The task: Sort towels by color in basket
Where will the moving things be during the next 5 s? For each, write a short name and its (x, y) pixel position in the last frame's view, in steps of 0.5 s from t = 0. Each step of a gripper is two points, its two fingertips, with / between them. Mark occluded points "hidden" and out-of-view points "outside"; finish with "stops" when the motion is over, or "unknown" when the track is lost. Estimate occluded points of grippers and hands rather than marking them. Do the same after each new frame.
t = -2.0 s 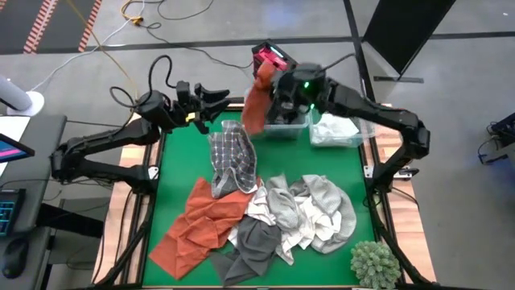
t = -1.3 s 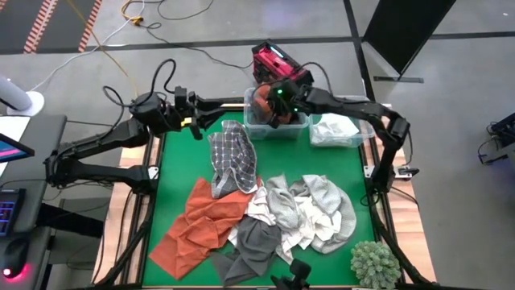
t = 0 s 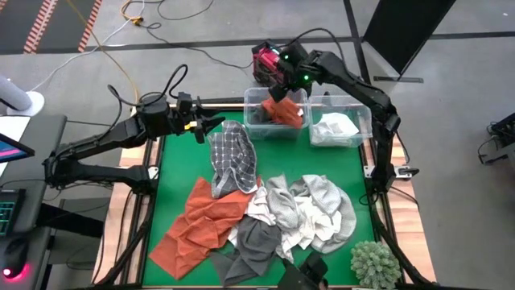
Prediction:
robot's left gripper: (221, 111)/(224, 118) (221, 112)/(224, 118) (222, 114)/(225, 121) (221, 117)/(224, 124) (218, 117)/(220, 124) (212, 116)/(214, 123) (205, 115)/(207, 122) (219, 148)/(221, 156) (233, 180)/(232, 191) (237, 180)/(234, 191) (236, 186)/(236, 186)
robot's right gripper: (272, 95)/(284, 87) (271, 117)/(281, 113) (264, 110)/(274, 106) (275, 108)/(285, 100) (257, 121)/(264, 113) (240, 120)/(246, 111) (242, 109)/(249, 100) (262, 116)/(266, 103) (286, 115)/(292, 101) (289, 124)/(296, 109) (290, 127)/(298, 112)

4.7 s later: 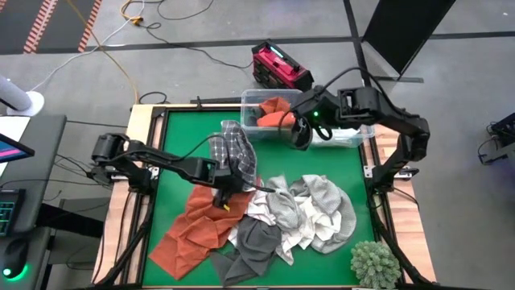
gray checkered towel: (233, 160) (234, 159) (233, 161) (230, 155) (227, 149) (226, 147) (238, 128) (258, 94) (281, 86) (285, 82) (287, 82)
robot's left gripper: (238, 184)/(237, 188) (236, 179)/(236, 179) (226, 153)/(226, 153) (234, 144)/(234, 144) (224, 115)/(224, 115) (227, 112)/(227, 113) (212, 104)/(213, 115) (192, 110)/(194, 119) stops
robot's right gripper: (288, 126)/(296, 111) (283, 131)/(290, 115) (247, 149)/(248, 130) (232, 158)/(233, 132) (224, 141)/(228, 120) (223, 124)/(224, 122) (235, 110)/(236, 108) (259, 49)/(260, 47) (296, 50)/(298, 48) (306, 17)/(308, 15) (279, 59)/(280, 57)

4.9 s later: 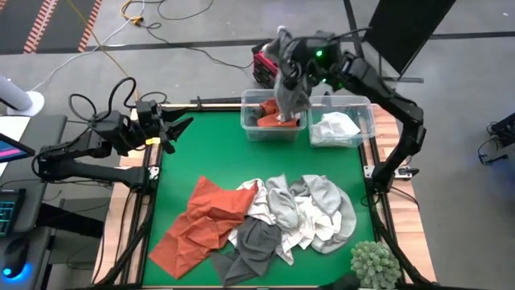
gray checkered towel: (288, 79) (281, 92) (274, 105) (266, 118) (259, 115) (272, 116) (273, 117) (276, 114) stops
robot's right gripper: (287, 54)/(289, 52) (260, 82)/(261, 80) (275, 95)/(276, 94) (267, 122)/(267, 121) (263, 110)/(263, 109) (284, 117)/(284, 115) (278, 119)/(284, 110) (266, 111)/(274, 97) (258, 126)/(267, 118) (259, 113)/(268, 105) (279, 107)/(289, 98)

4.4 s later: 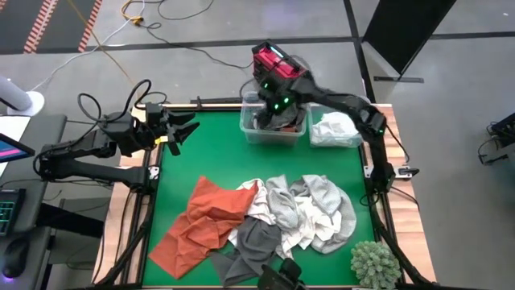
robot's left gripper: (195, 115)/(199, 122) (195, 115)/(199, 123) (195, 115)/(199, 123) (195, 115)/(199, 122) (195, 116)/(199, 123) (199, 128)/(203, 135) (220, 148)/(224, 157) (229, 153)/(232, 163) (222, 143)/(225, 153) (212, 162)/(215, 169) (197, 163)/(201, 170)
robot's right gripper: (259, 119)/(267, 112) (274, 101)/(284, 93) (266, 132)/(273, 123) (265, 129)/(273, 121) (272, 106)/(280, 96) (252, 150)/(257, 134) (256, 175)/(262, 159) (261, 169)/(268, 153) (258, 183)/(265, 166) (261, 203)/(260, 185) (240, 218)/(235, 201)

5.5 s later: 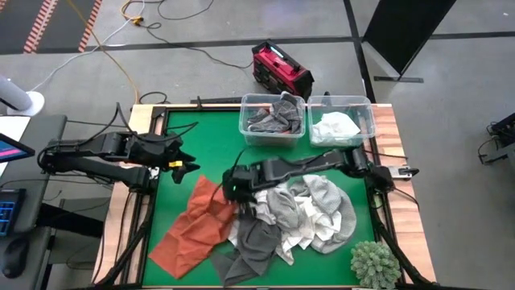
orange towel: (196, 226) (239, 166) (283, 105) (271, 94) (258, 112) (264, 126) (258, 129) (260, 129) stops
robot's left gripper: (195, 160)/(199, 166) (196, 140)/(198, 147) (190, 107)/(196, 114) (209, 96)/(217, 100) (205, 81)/(211, 86) (204, 82)/(210, 85) (208, 86)/(213, 90) (210, 89)/(214, 93) (209, 88)/(214, 93) (209, 89)/(213, 93) (205, 88)/(210, 93)
robot's right gripper: (233, 198)/(233, 197) (247, 99)/(247, 99) (309, 25)/(309, 25) (244, 65)/(244, 65) (269, 85)/(269, 84) (292, 110)/(292, 109) (268, 128)/(269, 126) (274, 117)/(280, 108) (255, 115)/(256, 101) (248, 128)/(248, 115) (246, 123)/(246, 122)

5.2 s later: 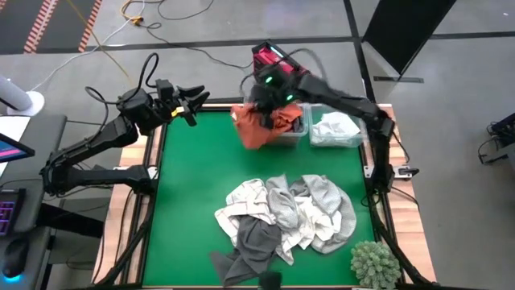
orange towel: (263, 123) (273, 117) (277, 114) stops
robot's left gripper: (204, 88)/(209, 93) (204, 88)/(208, 93) (205, 90)/(209, 95) (205, 91)/(209, 96) (205, 91)/(210, 96) (206, 93)/(210, 97) (203, 93)/(207, 98) (199, 95)/(203, 100) (194, 95)/(198, 100) (200, 96)/(204, 101) (202, 103)/(206, 104)
robot's right gripper: (251, 109)/(251, 109) (289, 106)/(289, 106) (280, 124)/(280, 122) (289, 108)/(295, 101) (264, 107)/(272, 103) (267, 126)/(275, 126) (260, 105)/(269, 104) (252, 115)/(260, 112) (250, 110)/(258, 107) (273, 148)/(272, 136) (279, 198)/(274, 184)

